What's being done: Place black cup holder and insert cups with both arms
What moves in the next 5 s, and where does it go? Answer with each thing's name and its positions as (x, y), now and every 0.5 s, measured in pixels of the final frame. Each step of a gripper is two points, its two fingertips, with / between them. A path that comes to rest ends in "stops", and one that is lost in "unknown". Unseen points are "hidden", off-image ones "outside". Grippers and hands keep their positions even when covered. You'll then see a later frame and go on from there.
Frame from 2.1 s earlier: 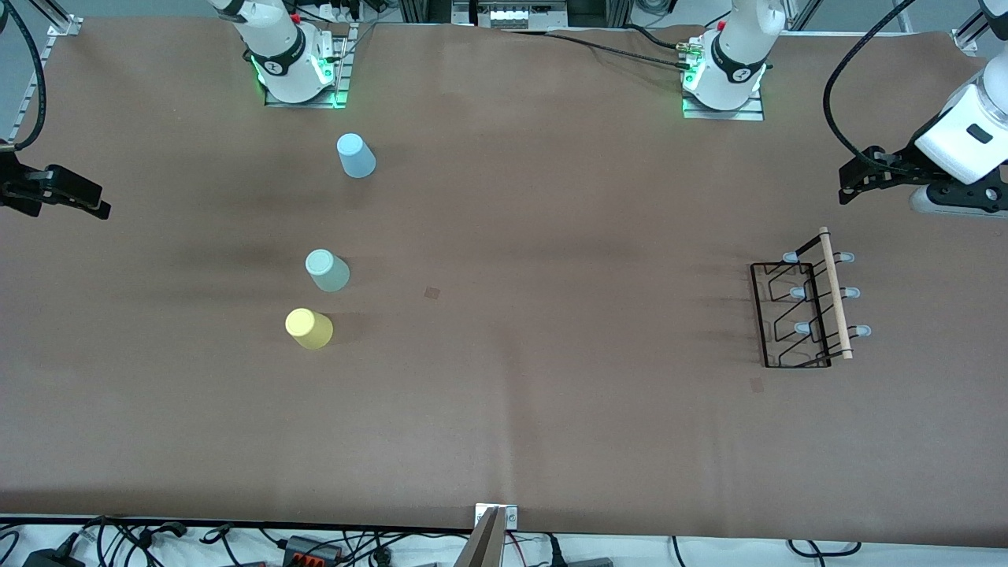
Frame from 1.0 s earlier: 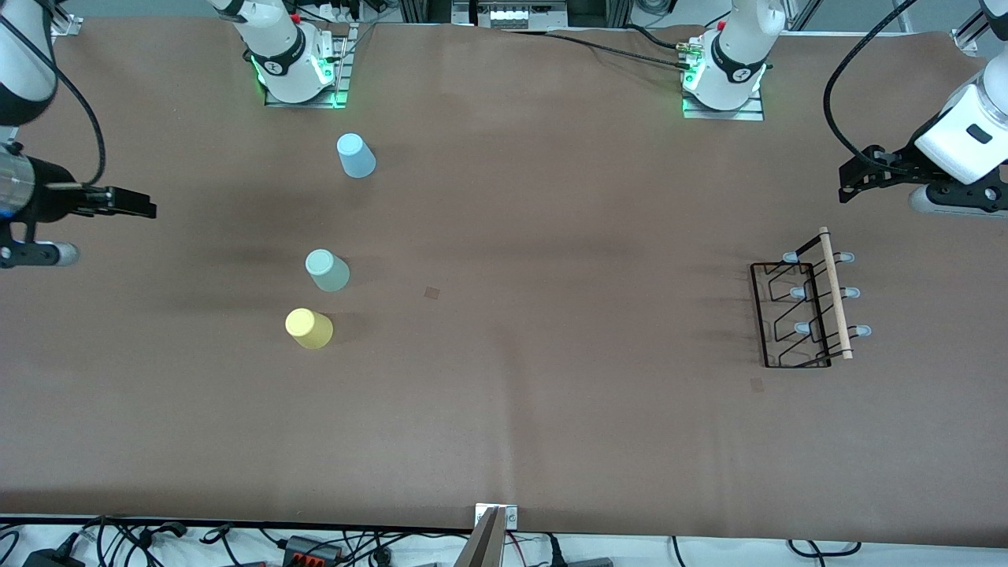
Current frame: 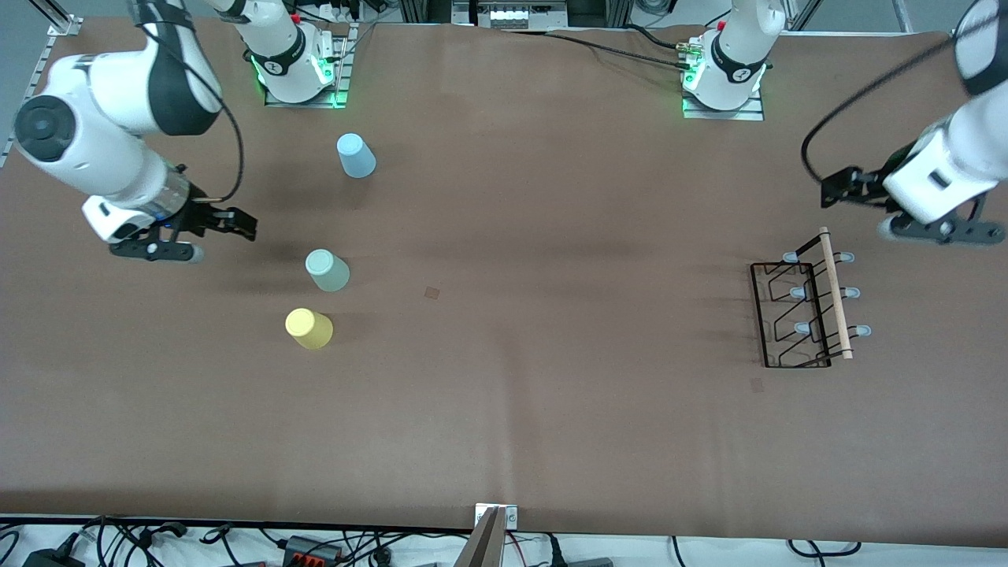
black wire cup holder with wooden handle: (806, 306) (806, 306) (806, 306) (806, 306) (802, 304) (790, 302) (673, 285) (558, 255) (533, 252) stops
robot's left gripper: (824, 203)/(884, 207) (836, 255)/(891, 256) (816, 303)/(866, 304) (820, 298)/(845, 298) (830, 298)/(838, 298) (824, 296)/(832, 297) (688, 269)/(696, 272) (557, 237)/(564, 239) (528, 240)/(536, 241) (525, 245)/(537, 247) (560, 249)/(606, 257)
robot's right gripper: (204, 233)/(251, 236) (238, 241)/(283, 244) (251, 243)/(296, 245) (251, 242)/(296, 246) (271, 253)/(314, 259) (276, 256)/(318, 262) (280, 266)/(322, 272) (285, 276)/(325, 282) (296, 273)/(336, 280) (303, 267)/(342, 275) (304, 264)/(342, 272)

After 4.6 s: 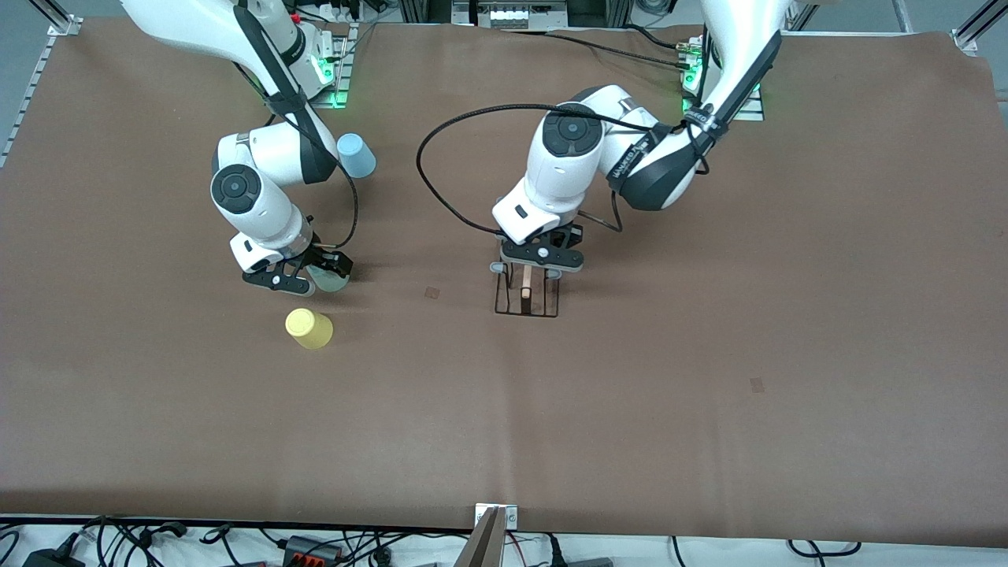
pale green cup: (328, 271) (328, 271) (371, 253) (429, 230) (486, 207) (504, 200) (507, 210) stops
robot's left gripper: (526, 248)/(545, 251) (577, 246)/(629, 256) (648, 261)/(704, 271) (708, 273)/(769, 281) (796, 282)/(857, 281) (814, 269)/(878, 267) (810, 243)/(873, 241) (806, 210)/(868, 215) (808, 210)/(869, 215) (809, 214)/(871, 218) (796, 212)/(858, 218)
robot's right gripper: (303, 266)/(342, 274) (305, 264)/(341, 272) (308, 264)/(336, 270) (343, 238)/(373, 249) (472, 191)/(497, 208) (492, 185)/(515, 203) (484, 186)/(516, 210) (340, 228)/(386, 243) (256, 305)/(303, 307) (276, 328)/(320, 328) (284, 327)/(323, 327)

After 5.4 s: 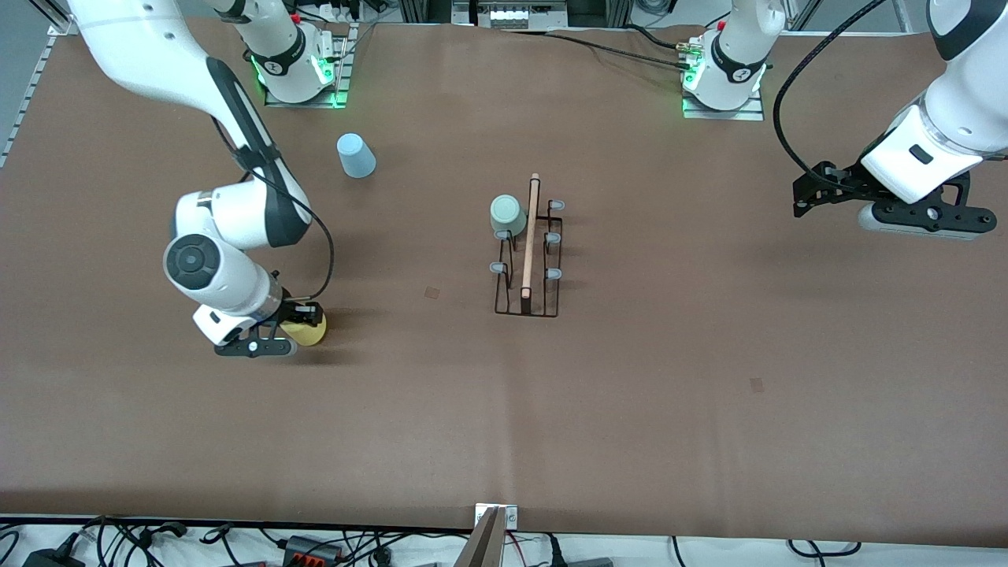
yellow cup: (304, 324) (345, 289) (415, 265) (477, 259) (493, 271) (501, 277) stops
robot's left gripper: (797, 212)/(859, 218) (798, 214)/(860, 220) (800, 215)/(861, 221) (815, 209)/(877, 213) (812, 216)/(873, 220) (814, 216)/(876, 220) (810, 203)/(873, 208) (807, 192)/(868, 197) stops
robot's right gripper: (282, 323)/(313, 322) (295, 285)/(328, 290) (408, 248)/(441, 258) (459, 251)/(490, 261) (474, 259)/(504, 268) (470, 260)/(513, 273) (330, 267)/(379, 280) (91, 241)/(143, 255) (28, 190)/(90, 208) (43, 204)/(101, 212) (38, 198)/(101, 203)

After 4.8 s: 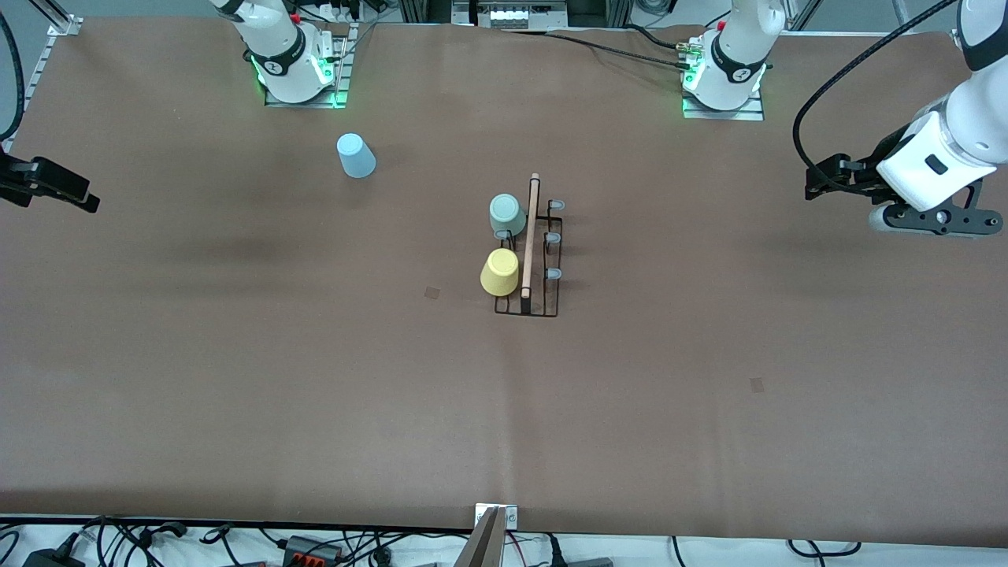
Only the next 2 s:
robot's right gripper: (33, 202)/(95, 207) (50, 200)/(116, 203) stops

